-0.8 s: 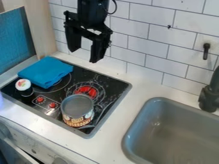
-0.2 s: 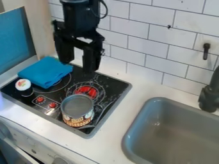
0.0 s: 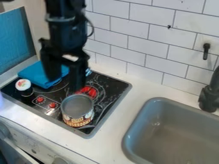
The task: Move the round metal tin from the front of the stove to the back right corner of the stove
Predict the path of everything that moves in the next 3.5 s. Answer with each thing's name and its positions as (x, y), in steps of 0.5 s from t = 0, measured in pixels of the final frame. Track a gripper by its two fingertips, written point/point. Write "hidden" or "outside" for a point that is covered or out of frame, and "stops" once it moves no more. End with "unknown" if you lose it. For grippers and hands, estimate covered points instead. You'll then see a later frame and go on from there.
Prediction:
round metal tin: (78, 111) (78, 111) (78, 111) (79, 108) (84, 103) (92, 97) (100, 90) (106, 85)
black robot gripper: (54, 79)/(75, 91) (42, 108)/(63, 121) (44, 118)/(63, 132) (50, 118)/(68, 131) (58, 111)/(76, 123) (65, 103)/(83, 114) (71, 95)/(90, 105) (76, 89)/(95, 98)

